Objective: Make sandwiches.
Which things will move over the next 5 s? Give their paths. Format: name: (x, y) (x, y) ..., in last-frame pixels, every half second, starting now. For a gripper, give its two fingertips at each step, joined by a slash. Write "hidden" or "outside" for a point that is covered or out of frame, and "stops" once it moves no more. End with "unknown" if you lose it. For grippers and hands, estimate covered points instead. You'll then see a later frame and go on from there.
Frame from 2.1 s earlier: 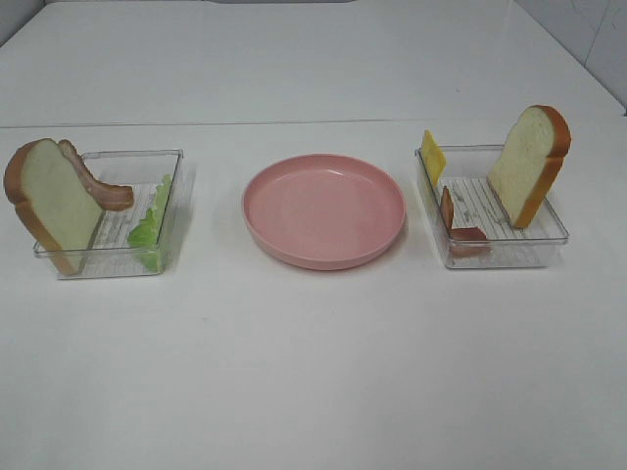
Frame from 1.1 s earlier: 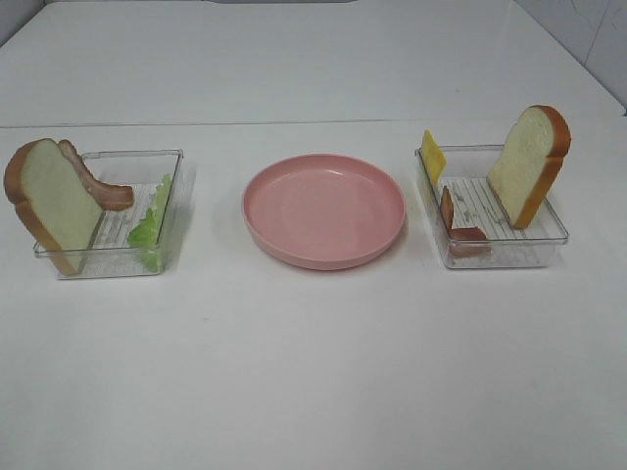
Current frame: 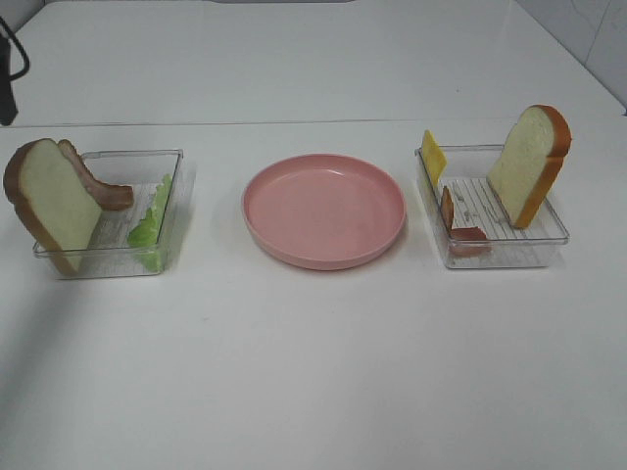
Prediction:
white bread slice: (54, 204) (54, 204) (55, 204) (71, 185) (103, 142) (135, 99) (258, 110) (334, 149) (346, 188) (340, 197) (325, 207)
left gripper: (0, 117)/(8, 124) (3, 164)/(80, 168) (22, 190)/(80, 193) (52, 177)/(79, 179) (84, 135)/(110, 136) (117, 94)/(141, 92) (243, 108)/(263, 104) (320, 146)/(338, 142) (331, 180)/(350, 177) (289, 190)/(366, 182) (263, 141)/(341, 132)

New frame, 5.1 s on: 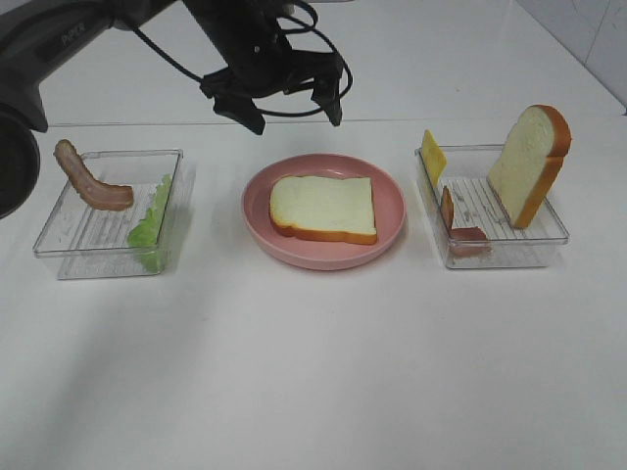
green lettuce leaf: (151, 224) (151, 224) (151, 224) (151, 224) (151, 224) (150, 224) (152, 197) (207, 150) (322, 132) (358, 171) (355, 199)
left gripper: (260, 134)/(337, 125) (158, 96)/(250, 96) (104, 160)/(198, 171) (109, 199)/(189, 212) (120, 205)/(181, 215) (140, 210)/(165, 215) (150, 184)/(157, 186) (201, 140)/(207, 140) (314, 125)/(320, 124) (350, 162)/(356, 159) (342, 189)/(348, 186)

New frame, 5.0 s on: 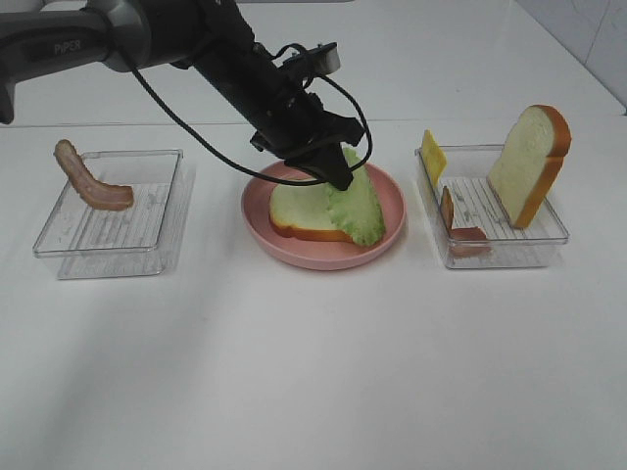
green lettuce leaf: (355, 199) (337, 192) (325, 197) (318, 201) stops
bacon strip: (90, 183) (90, 183) (90, 183) (90, 183) (90, 183) (90, 183) (90, 183) (91, 183) (93, 183) (131, 123) (207, 78)
left gripper: (342, 189)/(348, 186) (315, 183)/(321, 181) (280, 168)/(321, 173) (214, 107)/(290, 121) (74, 79)/(164, 90) (17, 130)/(107, 134) (29, 157)/(98, 158) (50, 165)/(89, 166) (71, 170)/(81, 171) (110, 108)/(116, 107) (187, 63)/(194, 61)

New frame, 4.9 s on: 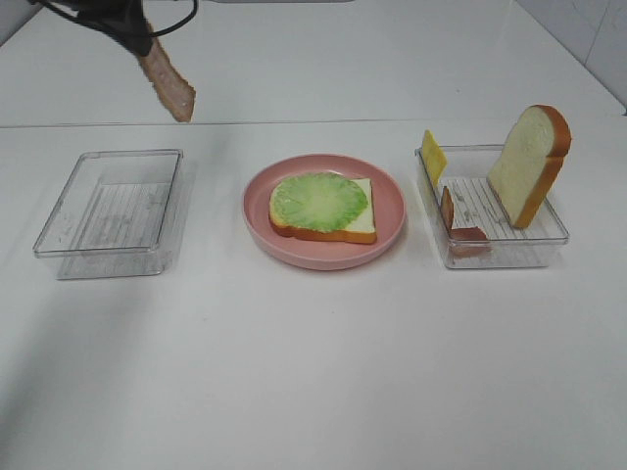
bacon strip: (163, 71) (323, 98) (383, 125) (388, 161) (354, 190) (326, 191) (317, 196) stops
left gripper: (141, 56)/(148, 54) (306, 82)/(313, 79) (369, 114)/(376, 111) (377, 145)/(384, 143) (334, 176)/(341, 174) (295, 173)/(305, 173) (266, 159)/(328, 174) outside outside outside outside

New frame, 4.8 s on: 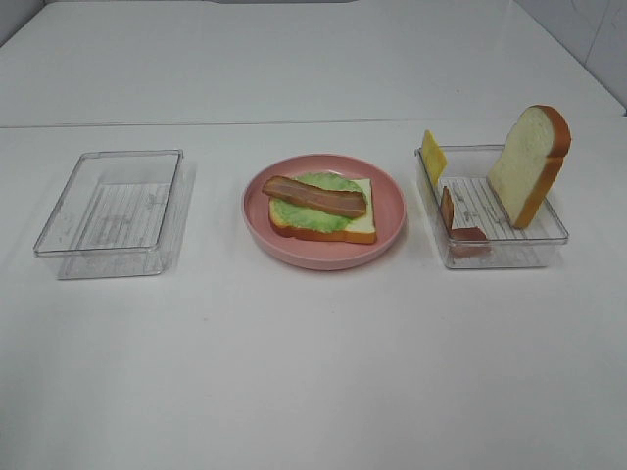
right gripper: outside outside outside outside outside outside (612, 134)/(618, 137) (518, 166)/(554, 170) (425, 199)/(490, 203) (404, 215)/(470, 216) (409, 216)/(466, 216)

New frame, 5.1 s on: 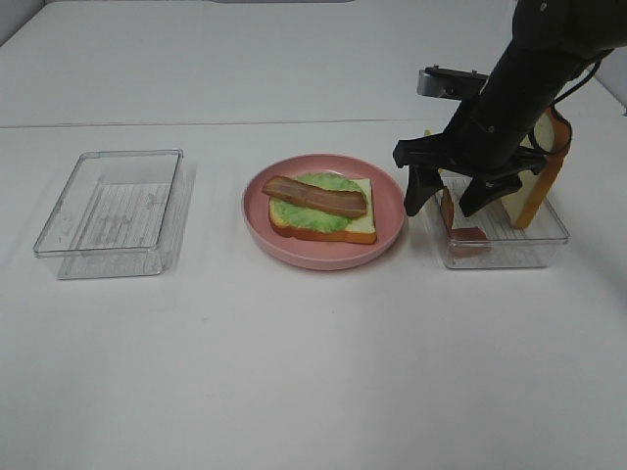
bacon strip: (458, 228) (458, 228) (454, 220) (417, 162) (322, 161) (249, 165) (261, 190) (289, 192) (308, 194) (311, 199) (315, 203)
right gripper: (410, 215)/(465, 215) (420, 216)/(456, 216) (434, 207)/(440, 206) (410, 130)/(417, 130) (313, 130)/(320, 130) (242, 138)/(249, 138) (271, 170)/(278, 170) (309, 171)/(316, 171) (333, 171)/(341, 170) (327, 169)/(351, 163) (307, 148)/(383, 133)

